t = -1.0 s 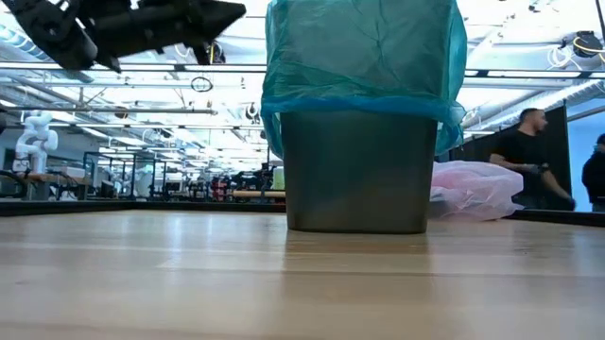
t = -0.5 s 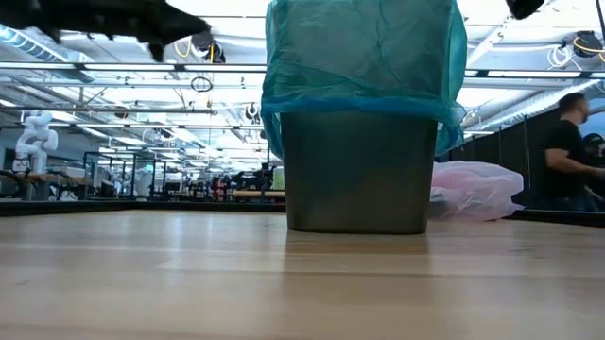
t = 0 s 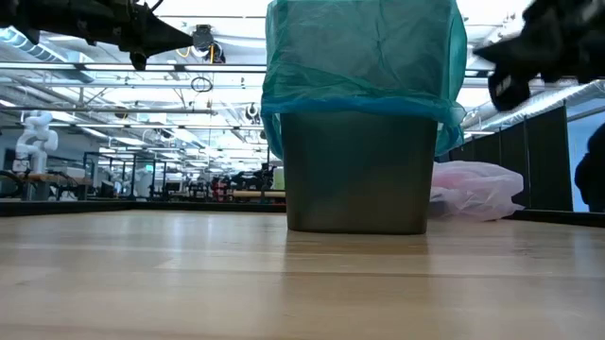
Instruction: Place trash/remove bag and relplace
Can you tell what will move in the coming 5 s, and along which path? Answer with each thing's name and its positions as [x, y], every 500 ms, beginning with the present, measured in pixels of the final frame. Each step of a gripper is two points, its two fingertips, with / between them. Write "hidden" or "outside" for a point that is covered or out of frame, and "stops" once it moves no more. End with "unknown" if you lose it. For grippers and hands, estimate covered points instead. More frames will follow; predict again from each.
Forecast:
robot's left gripper: [195, 42]/[195, 42] [191, 36]/[191, 36] [190, 39]/[190, 39] [182, 53]/[182, 53] [164, 51]/[164, 51] [172, 85]/[172, 85] [157, 110]/[157, 110] [158, 117]/[158, 117] [168, 102]/[168, 102] stops
robot's right gripper: [468, 61]/[468, 61] [455, 118]/[455, 118] [436, 162]/[436, 162] [442, 103]/[442, 103] [451, 82]/[451, 82] [474, 102]/[474, 102] [471, 111]/[471, 111] stops

